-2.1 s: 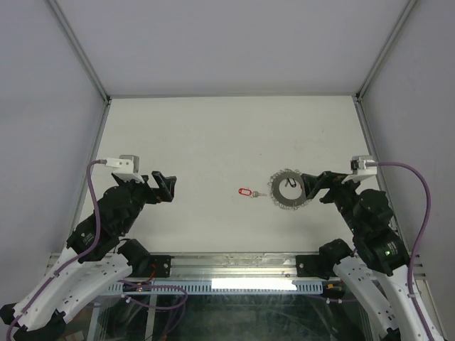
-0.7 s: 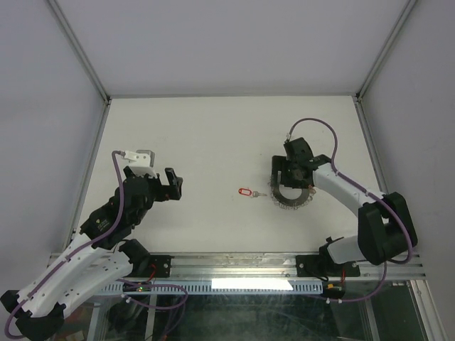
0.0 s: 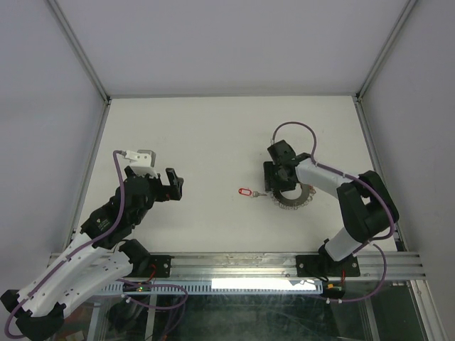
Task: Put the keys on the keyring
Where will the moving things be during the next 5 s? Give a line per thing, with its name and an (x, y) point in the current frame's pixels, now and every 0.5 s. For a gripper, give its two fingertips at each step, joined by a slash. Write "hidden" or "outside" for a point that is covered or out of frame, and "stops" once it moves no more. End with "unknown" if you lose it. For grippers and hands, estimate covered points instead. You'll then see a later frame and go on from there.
metal disc with keyrings: (290, 189) (286, 196) (280, 208) (271, 215) (267, 215) (266, 212) (259, 202) (260, 186) (257, 183) (255, 181) (252, 179)
robot's left gripper: (155, 177)/(182, 179) (156, 178)/(183, 179) (157, 178)/(184, 180) (157, 178)/(184, 180) (157, 178)/(184, 180) (158, 178)/(184, 180) (174, 171)/(198, 174) (195, 157)/(215, 166) (217, 172)/(225, 190) (221, 180)/(224, 199) (228, 185)/(230, 195)
robot's right gripper: (268, 190)/(281, 190) (270, 200)/(276, 199) (262, 209)/(268, 207) (253, 227)/(258, 223) (253, 226)/(258, 222) (254, 227)/(259, 223) (247, 210)/(251, 206) (254, 207)/(256, 200) (251, 206)/(253, 199) (247, 204)/(249, 196) (244, 203)/(246, 195)

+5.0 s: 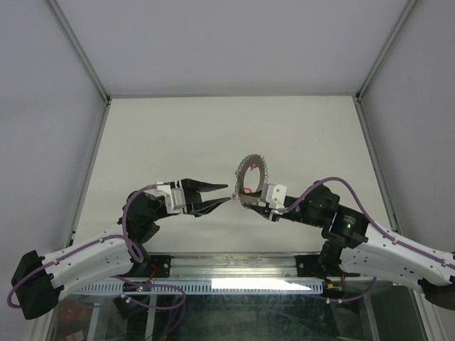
metal disc with keyrings: (252, 179) (257, 170) (264, 167) (270, 172) (263, 176) (261, 175) (262, 172) stops
robot's left gripper: (228, 186)/(230, 196) (222, 176)/(226, 188) (217, 174)/(223, 185) (224, 181)/(228, 191) (234, 184)/(237, 194) (237, 185)/(239, 191) (241, 183)/(244, 193) (247, 186)/(249, 194) (248, 185)/(250, 192) (250, 184)/(252, 190) (251, 181)/(252, 183)
robot's right gripper: (244, 203)/(246, 195) (245, 188)/(249, 182) (257, 182)/(263, 180) (259, 188)/(263, 183) (256, 198)/(258, 191) (254, 198)/(256, 191) (255, 192)/(257, 185) stops

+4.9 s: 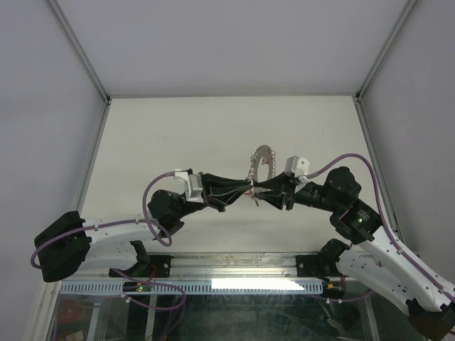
metal disc with keyrings: (263, 170) (264, 170) (245, 202) (248, 212) (251, 214) (245, 215) (242, 215) (244, 215) (245, 217) (242, 216) (242, 220)
robot's left gripper: (251, 181)/(252, 184) (252, 181)/(252, 182) (251, 185)/(251, 186) (251, 187)/(252, 188) (251, 202)/(252, 203) stops
robot's right gripper: (255, 192)/(257, 185) (255, 192)/(257, 185) (260, 198)/(265, 181) (261, 198)/(265, 185) (258, 201)/(258, 193) (256, 207)/(256, 198) (250, 209)/(250, 202) (248, 208)/(248, 204) (248, 205)/(248, 202) stops

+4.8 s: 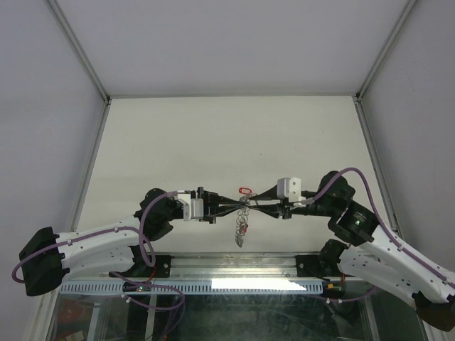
metal disc with keyrings: (242, 220) (242, 220) (243, 217) (244, 221) (245, 217) (248, 213) (249, 213) (249, 217) (247, 212) (246, 215) (251, 215)
robot's left gripper: (249, 204)/(249, 204) (249, 204)/(249, 205) (249, 204)/(249, 205) (249, 201)/(249, 208) (241, 196)/(242, 209) (239, 197)/(241, 209) (242, 195)/(244, 205) (243, 194)/(245, 204) (245, 196)/(246, 200) (248, 196)/(248, 197) (249, 197)/(249, 198)

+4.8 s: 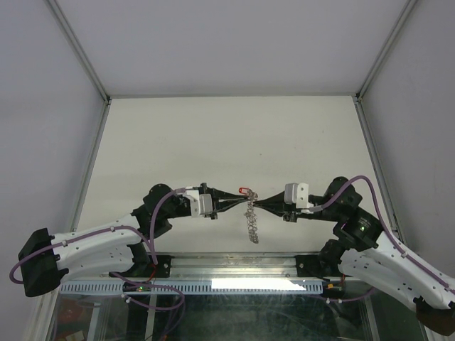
robot's left gripper: (249, 197)/(249, 198) (250, 199)/(250, 199) (250, 199)/(250, 200) (250, 200)/(250, 200) (250, 199)/(251, 200) (250, 200)/(250, 200) (237, 188)/(240, 202) (243, 194)/(245, 208) (245, 191)/(247, 202) (246, 187)/(248, 197) (246, 184)/(249, 194)

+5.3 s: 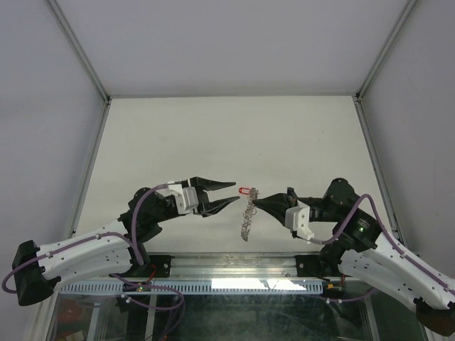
metal disc with keyrings: (249, 215) (246, 214) (242, 215) (242, 214) (243, 214) (245, 213) (248, 210) (246, 211) (246, 210) (240, 212) (239, 216)
robot's left gripper: (237, 184)/(240, 195) (237, 188)/(239, 199) (239, 192)/(241, 202) (242, 195)/(243, 202) (243, 196)/(243, 203) (245, 197)/(245, 202) (248, 197)/(248, 199) (248, 196)/(248, 196) (249, 197)/(249, 198) (247, 194)/(247, 199) (241, 188)/(242, 193)

